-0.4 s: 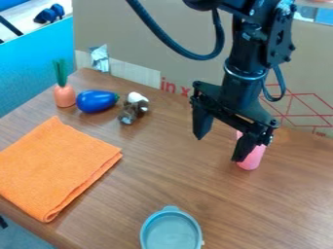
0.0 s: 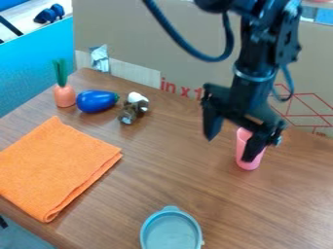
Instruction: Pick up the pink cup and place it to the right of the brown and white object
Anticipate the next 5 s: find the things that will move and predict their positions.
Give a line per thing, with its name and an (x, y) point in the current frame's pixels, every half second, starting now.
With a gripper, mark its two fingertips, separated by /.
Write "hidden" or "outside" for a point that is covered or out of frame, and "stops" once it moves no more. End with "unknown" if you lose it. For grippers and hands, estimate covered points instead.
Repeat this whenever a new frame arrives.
pink cup: (251, 147) (251, 147) (251, 147) (251, 147) (246, 145) (241, 140) (232, 122) (212, 117) (193, 112) (176, 108) (170, 112)
black robot gripper: (209, 140)/(246, 161) (215, 132)/(250, 151) (220, 123)/(254, 142) (215, 122)/(248, 140) (217, 132)/(240, 140) (221, 135)/(234, 135) (214, 117)/(225, 115) (195, 114)/(205, 112) (176, 111)/(185, 109) (160, 109)/(169, 107) (155, 111)/(163, 110)

